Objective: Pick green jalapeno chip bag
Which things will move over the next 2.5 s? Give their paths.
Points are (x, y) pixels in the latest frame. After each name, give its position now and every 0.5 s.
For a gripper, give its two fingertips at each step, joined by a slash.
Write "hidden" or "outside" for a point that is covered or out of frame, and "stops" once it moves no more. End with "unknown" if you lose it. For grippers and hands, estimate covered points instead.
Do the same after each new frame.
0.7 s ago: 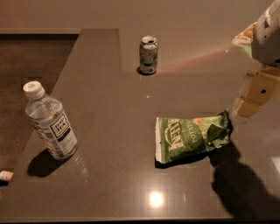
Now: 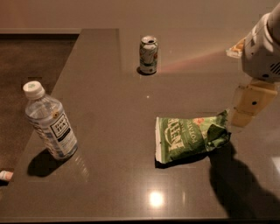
green jalapeno chip bag: (192, 137) (192, 137) (192, 137) (192, 139) (195, 131) (198, 122)
robot gripper: (227, 53)/(233, 129) (221, 69)/(228, 140) (215, 87)/(224, 152) (211, 113)/(217, 147) (212, 114)/(217, 131) (216, 107)/(220, 117)

